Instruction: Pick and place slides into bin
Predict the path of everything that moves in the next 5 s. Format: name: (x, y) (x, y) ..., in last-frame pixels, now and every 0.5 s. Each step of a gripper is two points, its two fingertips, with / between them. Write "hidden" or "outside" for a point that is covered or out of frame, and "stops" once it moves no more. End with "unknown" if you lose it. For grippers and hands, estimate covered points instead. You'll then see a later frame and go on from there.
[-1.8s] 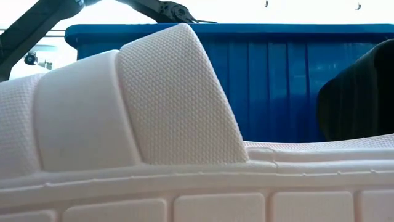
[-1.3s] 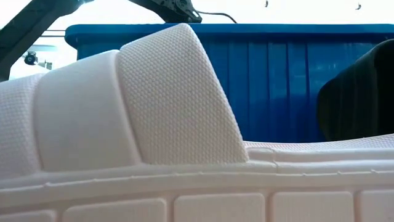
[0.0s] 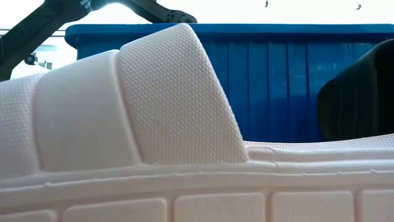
pink slide sandal: (185, 145) (185, 145) (185, 145) (185, 145) (185, 145) (185, 145) (185, 145) (185, 145) (185, 145) (174, 144) (139, 157)
left gripper: (185, 97)/(206, 97) outside outside outside outside outside (138, 24)/(209, 30) (139, 43)/(236, 45) (129, 54)/(219, 54) (111, 80)/(195, 85) (75, 91)/(62, 88)

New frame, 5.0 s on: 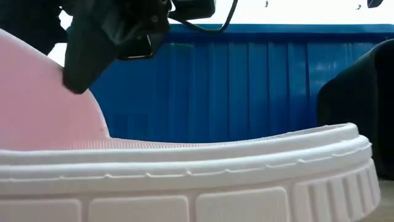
pink slide sandal: (139, 157) (126, 157) (135, 126) hidden hidden (241, 11) (201, 21) hidden hidden hidden hidden
left gripper: (75, 91)/(62, 88) (57, 110)/(47, 102) (14, 110)/(5, 102) outside outside outside (185, 36)/(192, 34) (182, 67)/(189, 66) (182, 83)/(190, 83) (180, 88)/(190, 88) (169, 104)/(184, 104)

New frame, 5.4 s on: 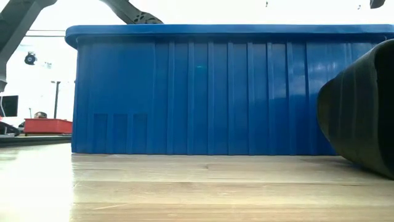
left gripper: (167, 104)/(188, 104) (172, 93)/(194, 93) (175, 71)/(194, 71) (174, 41)/(190, 42) (183, 17)/(191, 17) (189, 5)/(192, 3) outside outside outside outside outside

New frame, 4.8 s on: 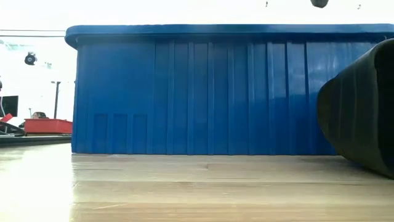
black slide sandal: (366, 109) (366, 109) (366, 109) (368, 108) (364, 103) (356, 89) (302, 39) (219, 4) (213, 4) (209, 15) hidden
black slide sandal: hidden hidden hidden hidden hidden (374, 116) (381, 113) stops
right gripper: (319, 7)/(385, 0) (331, 51)/(391, 29) (343, 55)/(393, 40) (333, 80)/(384, 72) (320, 87)/(345, 85) (318, 73)/(325, 74) (282, 26)/(289, 27) outside outside (222, 9)/(230, 11) (254, 55)/(262, 57)

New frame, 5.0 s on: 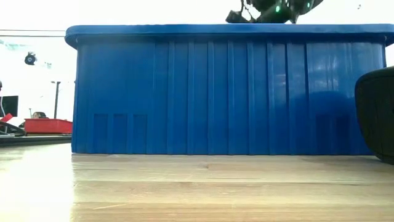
black slide sandal: (380, 113) (380, 113) (380, 113) (380, 113) (380, 113) (380, 113) (380, 113) (380, 113) (380, 113) (379, 113) (371, 112)
right gripper: (254, 55)/(262, 57) (243, 93)/(252, 94) (239, 111)/(252, 112) (237, 120)/(259, 120) (237, 111)/(265, 111) (243, 69)/(274, 69) outside outside outside outside outside

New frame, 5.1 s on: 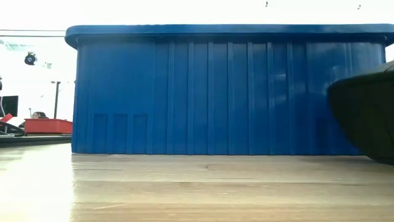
black slide sandal: (369, 112) hidden hidden hidden (266, 20) hidden hidden hidden hidden hidden hidden
right gripper: outside outside outside outside (252, 15)/(262, 14) (225, 52)/(234, 52) (214, 62)/(224, 62) (202, 72)/(214, 72) (200, 64)/(215, 64) (200, 51)/(219, 52) (200, 40)/(222, 42)

